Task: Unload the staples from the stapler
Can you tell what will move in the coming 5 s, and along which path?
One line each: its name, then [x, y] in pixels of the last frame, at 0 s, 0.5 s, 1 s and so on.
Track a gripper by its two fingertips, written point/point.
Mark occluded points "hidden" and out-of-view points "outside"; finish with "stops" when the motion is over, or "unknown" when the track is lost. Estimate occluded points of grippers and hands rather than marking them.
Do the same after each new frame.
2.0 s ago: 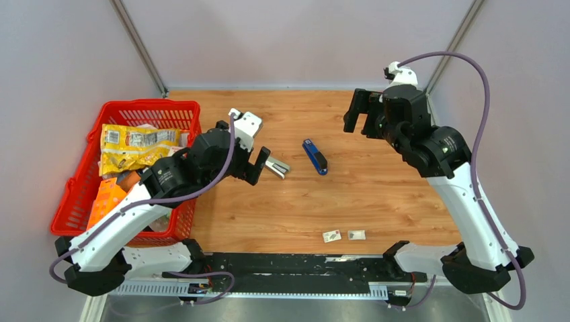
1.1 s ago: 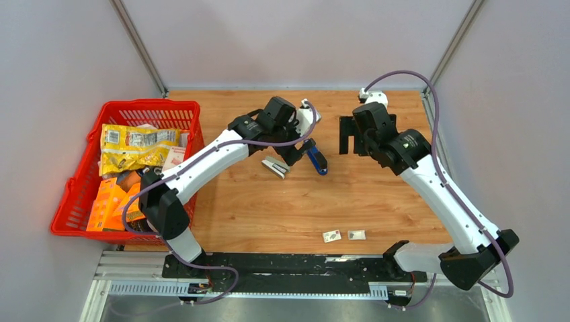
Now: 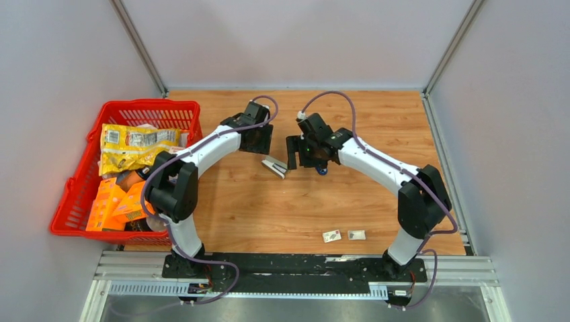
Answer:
grey and white stapler: [276, 166] [276, 167] [276, 167] [275, 167] [276, 169] [278, 171] [282, 186] [284, 202] [283, 216] [276, 218] [275, 221]
robot's left gripper: [251, 150]/[265, 152] [245, 164]/[249, 164] [240, 164]/[243, 164] [239, 160]/[243, 160] [237, 160]/[242, 160] [238, 160]/[242, 160] [250, 165]/[262, 166] [267, 171]/[275, 174] [275, 183]/[277, 186] [280, 196]/[280, 199] [282, 207]/[281, 210]
robot's right gripper: [289, 168]/[308, 165] [279, 174]/[290, 170] [275, 171]/[283, 167] [276, 172]/[281, 170] [276, 173]/[277, 173] [281, 175]/[281, 174] [291, 183]/[292, 182] [300, 206]/[300, 205] [299, 220]/[299, 219] [292, 221]/[292, 219] [291, 222]/[291, 221]

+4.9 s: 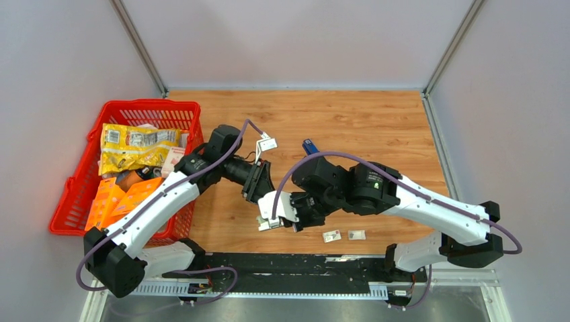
grey and white stapler: [274, 221] [276, 225] hidden hidden hidden hidden hidden hidden [281, 207] [281, 204] [281, 202]
robot's left gripper: [282, 206]/[281, 209] [283, 210]/[282, 213] [283, 215]/[282, 218] [283, 215]/[283, 217] [285, 214]/[285, 215] [285, 213]/[285, 215] [286, 212]/[285, 214] [286, 206]/[287, 209] [283, 199]/[283, 204] [283, 194]/[282, 201] [285, 194]/[284, 201]
robot's right gripper: [291, 222]/[291, 220] [292, 223]/[292, 221] [292, 219]/[291, 218] [291, 220]/[291, 219] [294, 225]/[293, 224] [294, 222]/[294, 221] [294, 222]/[293, 220] [298, 229]/[293, 207] [309, 169]/[322, 150] [304, 201]/[309, 185] [296, 201]/[297, 189]

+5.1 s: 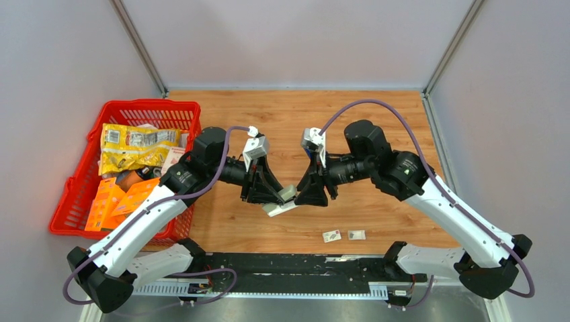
grey and white stapler: [281, 202] [282, 201] [284, 199] [284, 192] [284, 184] [282, 177] [281, 171] [279, 171] [274, 180] [271, 188] [266, 195]
robot's left gripper: [286, 194]/[285, 201] [286, 193]/[285, 200] [288, 188]/[288, 195] [288, 170]/[289, 177] [287, 168]/[289, 174] [284, 163]/[287, 169] [280, 155]/[285, 159] [278, 155]/[283, 158] [275, 161]/[281, 162] [272, 170]/[278, 170] [268, 175]/[274, 176]
robot's right gripper: [295, 201]/[297, 189] [294, 199]/[294, 196] [297, 201]/[297, 198] [296, 212]/[297, 209] [301, 203]/[304, 197] [305, 187]/[308, 181] [295, 169]/[295, 169] [287, 170]/[287, 170] [282, 187]/[282, 187] [274, 197]/[274, 197] [266, 202]/[266, 202]

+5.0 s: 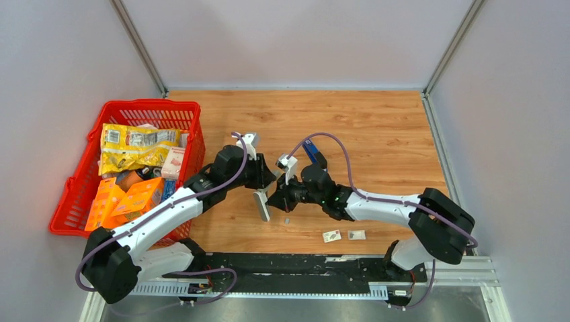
grey and white stapler: [265, 196] [265, 196] [267, 184] [269, 177] [271, 172] [272, 167] [275, 167] [272, 166] [264, 158] [256, 150] [252, 147]
robot's left gripper: [268, 175]/[274, 176] [267, 175]/[273, 176] [265, 172]/[271, 172] [264, 162]/[270, 162] [268, 160]/[274, 160] [271, 156]/[275, 156] [286, 157]/[290, 156] [291, 163]/[296, 164] [278, 162]/[284, 164] [257, 144]/[264, 145] [250, 136]/[257, 136]
robot's right gripper: [266, 202]/[266, 202] [265, 203]/[265, 203] [285, 195]/[285, 195] [291, 195]/[291, 195] [277, 188]/[277, 188] [274, 172]/[274, 172] [279, 181]/[279, 181] [280, 190]/[280, 190] [306, 176]/[306, 176] [310, 184]/[310, 184] [308, 187]/[308, 187]

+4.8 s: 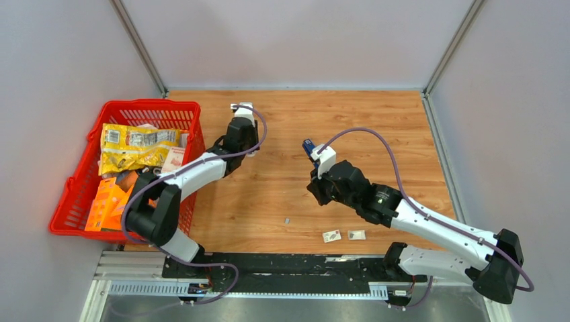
grey and white stapler: [250, 144] [255, 155] [258, 163] stops
robot's left gripper: [249, 137]/[256, 137] [253, 150]/[259, 149] [257, 161]/[263, 161] [256, 162]/[262, 162] [254, 153]/[261, 154] [256, 163]/[262, 164] [255, 161]/[262, 161] [252, 161]/[264, 163] [252, 147]/[269, 149] [288, 125]/[300, 132] [313, 129]/[322, 135]
robot's right gripper: [308, 187]/[308, 187] [307, 188]/[307, 188] [305, 188]/[305, 188] [305, 190]/[305, 190] [304, 190]/[304, 190] [304, 190]/[304, 190] [303, 192]/[306, 189] [300, 194]/[311, 187] [306, 189]/[320, 181] [325, 183]/[344, 178] [336, 189]/[340, 188]

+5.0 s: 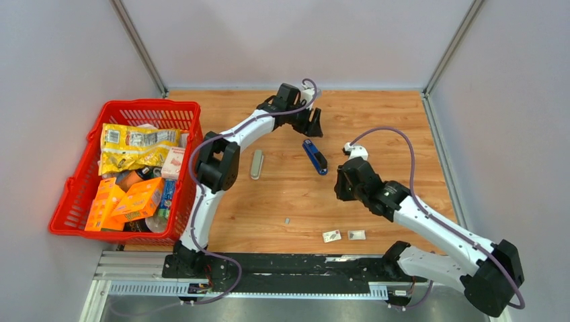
robot's left gripper: [313, 130]/[323, 135] [315, 132]/[322, 135] [310, 141]/[316, 144] [294, 160]/[300, 163] [294, 151]/[304, 157] [315, 142]/[324, 155] [325, 140]/[333, 155] [331, 149]/[338, 163] [333, 150]/[337, 160] [333, 152]/[335, 156] [323, 156]/[325, 161]
robot's right gripper: [336, 188]/[339, 188] [320, 176]/[320, 176] [318, 166]/[318, 166] [333, 159]/[333, 159] [335, 151]/[347, 153] [338, 155]/[355, 157] [339, 164]/[357, 165] [339, 170]/[356, 170] [338, 173]/[355, 173] [338, 173]/[354, 174] [342, 171]/[358, 168]

